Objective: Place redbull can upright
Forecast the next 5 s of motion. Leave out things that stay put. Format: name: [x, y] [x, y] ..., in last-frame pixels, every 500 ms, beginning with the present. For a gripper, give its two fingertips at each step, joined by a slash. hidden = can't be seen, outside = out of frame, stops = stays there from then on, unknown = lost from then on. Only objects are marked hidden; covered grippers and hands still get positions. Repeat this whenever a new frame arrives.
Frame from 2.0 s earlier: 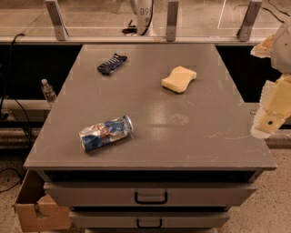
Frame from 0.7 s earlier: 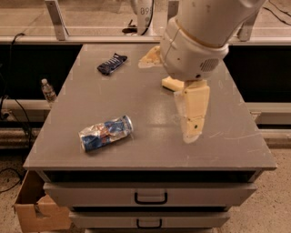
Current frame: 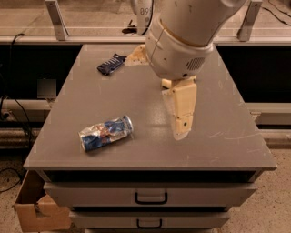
dented blue and silver Red Bull can: [106, 133] [106, 133] [106, 133] [106, 133] [106, 133] [106, 133] [106, 133] [106, 133] [107, 131] [110, 123] [115, 109]
robot gripper with yellow fingers: [180, 138]/[125, 64] [148, 133]/[85, 73] [131, 136]/[71, 86] [122, 143]/[70, 99] [116, 149]/[70, 108] [112, 155]/[70, 115] [108, 161]/[71, 121] [102, 158]/[74, 127] [95, 150]/[83, 134] [99, 141]/[86, 124] [105, 122]/[92, 104]

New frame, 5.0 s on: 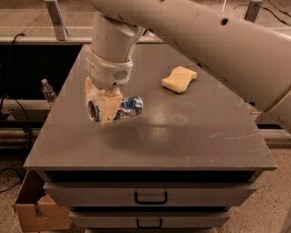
dented blue and silver Red Bull can: [115, 109] [112, 109] [112, 105] [112, 100] [112, 99] [110, 103] [112, 97] [118, 88] [123, 88] [125, 90] [126, 93]
robot gripper with yellow fingers: [105, 122]/[92, 104] [100, 122]/[88, 103] [98, 116]/[88, 96] [96, 109]/[88, 89] [98, 105]/[92, 85] [94, 108]/[89, 88] [95, 98]/[96, 78] [101, 87]/[107, 67] [107, 83]/[115, 65] [110, 83]/[122, 66] [112, 86]/[125, 69]

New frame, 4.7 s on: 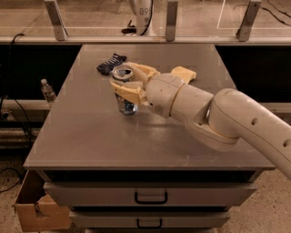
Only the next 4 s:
dented blue and silver Red Bull can: [126, 90] [127, 94] [127, 98] [127, 100] stops
robot gripper with yellow fingers: [110, 84]/[123, 66] [113, 86]/[126, 70] [113, 90]/[127, 74] [113, 92]/[127, 76] [113, 91]/[126, 76] [109, 98]/[132, 73] [100, 116]/[149, 65] [101, 114]/[149, 62] [106, 111]/[150, 52]

